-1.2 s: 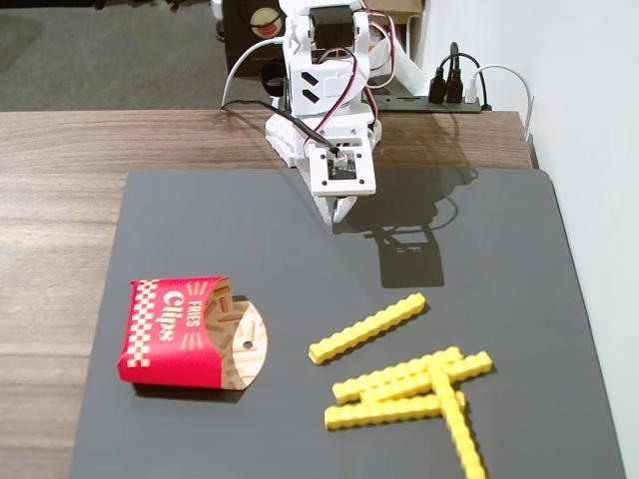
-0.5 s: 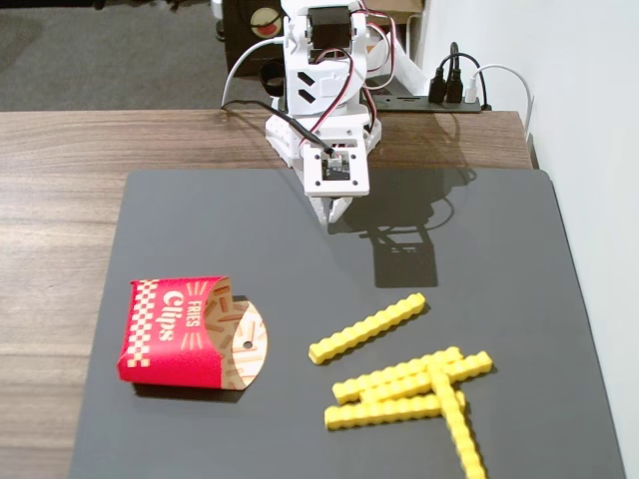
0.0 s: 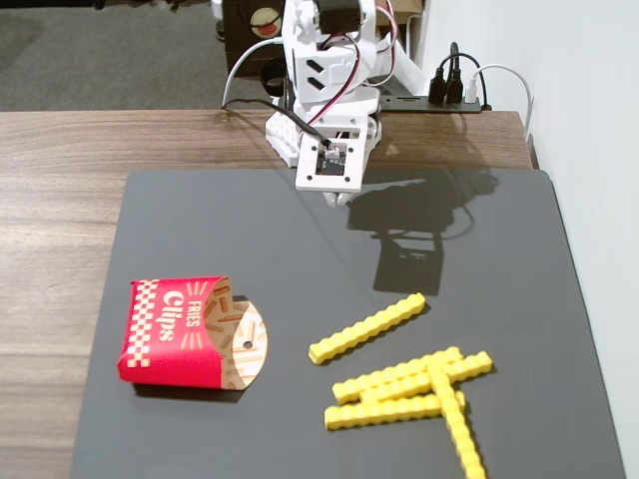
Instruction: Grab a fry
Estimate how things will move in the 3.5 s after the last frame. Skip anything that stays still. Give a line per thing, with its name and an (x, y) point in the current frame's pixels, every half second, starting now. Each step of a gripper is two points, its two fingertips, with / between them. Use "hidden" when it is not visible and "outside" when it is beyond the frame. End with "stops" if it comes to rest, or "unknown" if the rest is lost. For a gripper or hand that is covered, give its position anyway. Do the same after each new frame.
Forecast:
yellow crinkle fry: (367, 328) (367, 328) (367, 328) (367, 328) (369, 330) (365, 320) (334, 281) (291, 238)
gripper: (335, 204)/(336, 204) (362, 209)/(363, 209) (380, 263)/(381, 264) (394, 295)/(422, 313) (399, 305)/(425, 321) (398, 301)/(405, 305) (345, 237)/(352, 239) (295, 205)/(304, 205)

